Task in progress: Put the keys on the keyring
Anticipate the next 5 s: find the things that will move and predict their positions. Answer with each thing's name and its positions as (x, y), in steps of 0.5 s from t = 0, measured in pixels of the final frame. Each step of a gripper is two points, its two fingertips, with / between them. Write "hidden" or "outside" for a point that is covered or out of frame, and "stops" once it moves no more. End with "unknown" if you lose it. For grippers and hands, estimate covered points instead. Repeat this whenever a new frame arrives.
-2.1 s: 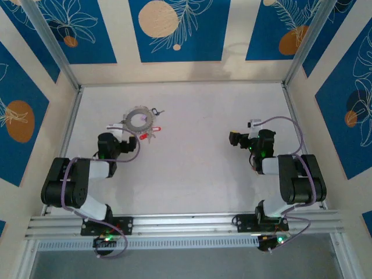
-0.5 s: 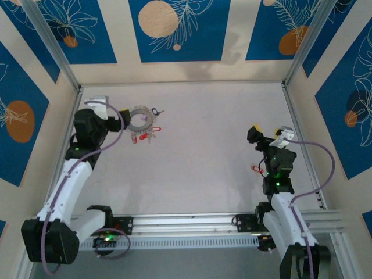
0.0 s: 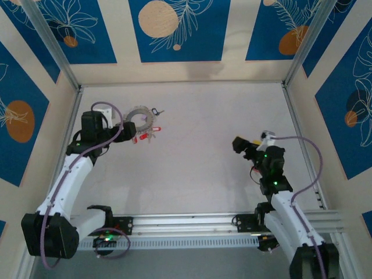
large metal keyring with tagged keys: (140, 121) (140, 121) (140, 121) (140, 121) (158, 138) (163, 153) stops
robot's left gripper: (113, 129)/(133, 126) (115, 133)/(134, 126) (127, 117)/(144, 111) (148, 125)/(164, 124) (165, 142)/(181, 145) (157, 144)/(175, 149) (130, 135)/(150, 135) (129, 135)/(148, 135) (129, 135)/(148, 134) (133, 138)/(151, 137) (141, 159)/(157, 152)
robot's right gripper: (237, 136)/(253, 141) (199, 155)/(217, 147) (208, 147)/(225, 141) (211, 149)/(229, 145) (220, 144)/(236, 144) (211, 148)/(220, 149) (190, 150)/(197, 147) (187, 139)/(191, 139) (179, 141)/(183, 142) (175, 145)/(178, 146) (182, 161)/(185, 162)

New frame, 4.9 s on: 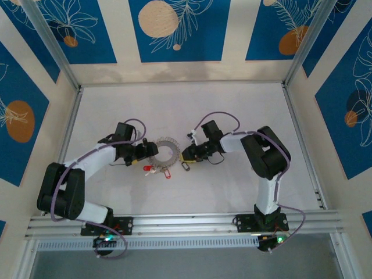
large metal keyring with tagged keys: (163, 155) (163, 155) (163, 155) (176, 152) (183, 151) (183, 151) (183, 151) (183, 151) (184, 151) (185, 153) (190, 155)
robot's left gripper: (140, 160)/(156, 153) (136, 153)/(154, 148) (129, 143)/(148, 140) (129, 139)/(148, 138) (129, 141)/(149, 140) (129, 141)/(149, 139) (129, 140)/(148, 139) (129, 140)/(149, 139) (130, 141)/(149, 140) (139, 138)/(156, 139) (155, 144)/(171, 146)
robot's right gripper: (180, 159)/(184, 160) (172, 167)/(175, 166) (172, 161)/(176, 163) (185, 156)/(191, 160) (202, 153)/(209, 157) (191, 161)/(194, 163) (192, 160)/(195, 162) (194, 158)/(196, 160) (194, 159)/(195, 160) (197, 158)/(197, 158) (204, 161)/(206, 162)

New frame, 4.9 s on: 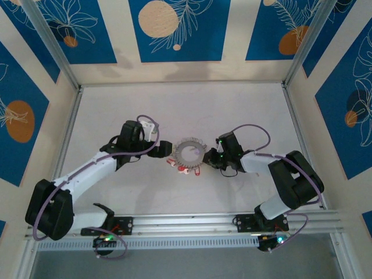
large metal keyring with tagged keys: (189, 155) (190, 155) (190, 155) (189, 154) (189, 153) (188, 152) (189, 156) (196, 172) (196, 172) (196, 172) (198, 167)
robot's left gripper: (156, 144)/(171, 146) (153, 144)/(169, 147) (151, 144)/(168, 147) (151, 144)/(168, 147) (152, 143)/(169, 146) (159, 137)/(174, 144) (169, 135)/(180, 147) (177, 137)/(182, 148) (168, 139)/(177, 148) (154, 131)/(166, 139) (148, 134)/(160, 141)
robot's right gripper: (203, 159)/(205, 160) (204, 161)/(208, 162) (202, 160)/(206, 163) (203, 161)/(203, 161) (205, 161)/(205, 161) (202, 155)/(203, 155) (199, 152)/(200, 151) (198, 150)/(198, 150) (200, 167)/(201, 167) (199, 192)/(204, 191) (205, 180)/(211, 180)

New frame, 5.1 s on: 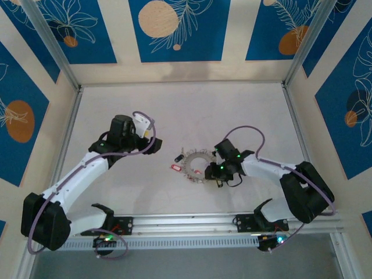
large metal keyring with tagged keys: (198, 166) (203, 162) (203, 162) (203, 161) (204, 160) (205, 159) (205, 158) (205, 157) stops
robot's right gripper: (207, 177)/(214, 177) (215, 170)/(219, 171) (211, 174)/(215, 174) (212, 173)/(216, 173) (216, 173)/(220, 172) (217, 168)/(221, 168) (218, 168)/(222, 167) (218, 166)/(222, 165) (218, 164)/(222, 164) (220, 162)/(222, 162) (218, 161)/(220, 160)

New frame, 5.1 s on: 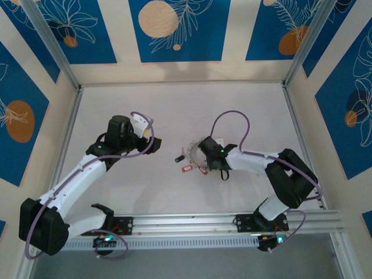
large metal keyring with tagged keys: (206, 155) (206, 153) (203, 158) (199, 163) (194, 166) (189, 170) (187, 176) (187, 174) (186, 174) (186, 176) (185, 178)
robot's left gripper: (147, 132)/(160, 139) (147, 132)/(160, 139) (154, 132)/(164, 141) (161, 135)/(166, 145) (169, 143)/(172, 153) (179, 151)/(180, 162) (184, 157)/(184, 164) (186, 159)/(186, 166) (187, 158)/(187, 166) (177, 159)/(176, 171) (182, 158)/(180, 168)
robot's right gripper: (218, 161)/(220, 160) (219, 160)/(220, 160) (214, 154)/(214, 154) (203, 153)/(203, 152) (195, 156)/(196, 155) (193, 158)/(193, 158) (190, 164)/(190, 164) (190, 163)/(190, 162) (190, 163)/(190, 163) (190, 167)/(190, 166) (187, 169)/(187, 169)

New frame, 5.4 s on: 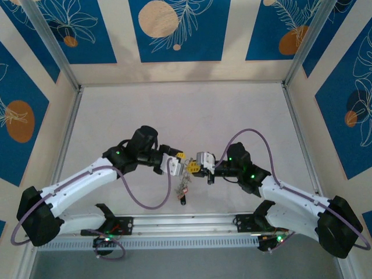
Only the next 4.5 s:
large metal keyring with tagged keys: (185, 179) (184, 180) (183, 179) (184, 176) (187, 173) (188, 167) (185, 169) (186, 166) (185, 166) (179, 166)
robot's left gripper: (185, 159)/(183, 167) (186, 162)/(186, 164) (187, 161)/(187, 161) (186, 157)/(186, 157) (183, 154)/(183, 154) (182, 149)/(182, 156) (182, 153)/(181, 161) (182, 153)/(182, 160) (182, 157)/(182, 157) (177, 155)/(177, 155)
robot's right gripper: (187, 168)/(187, 168) (188, 165)/(188, 165) (189, 162)/(190, 161) (191, 159)/(191, 158) (191, 158)/(191, 157) (190, 156)/(190, 156) (188, 158)/(188, 157) (186, 157)/(186, 157) (184, 156)/(184, 156) (186, 158)/(187, 153)

